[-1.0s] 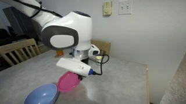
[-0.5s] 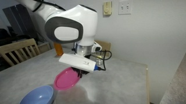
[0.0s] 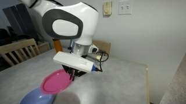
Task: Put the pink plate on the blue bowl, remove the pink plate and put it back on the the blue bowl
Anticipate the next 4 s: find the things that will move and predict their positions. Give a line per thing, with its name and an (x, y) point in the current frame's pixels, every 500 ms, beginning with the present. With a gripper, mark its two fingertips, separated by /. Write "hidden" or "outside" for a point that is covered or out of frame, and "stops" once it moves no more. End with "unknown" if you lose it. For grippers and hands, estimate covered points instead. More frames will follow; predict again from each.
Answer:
pink plate: (57, 81) (45, 92) (41, 95) (37, 97) (34, 98) (35, 96) (37, 95) (38, 94) (39, 94)
gripper: (73, 80)/(71, 80) (66, 91)/(64, 91) (61, 94)/(59, 94) (58, 96)/(56, 96) (54, 96)/(52, 96) (55, 94)/(53, 94) (58, 92)/(56, 91) (58, 91)/(56, 91) (62, 90)/(53, 88)

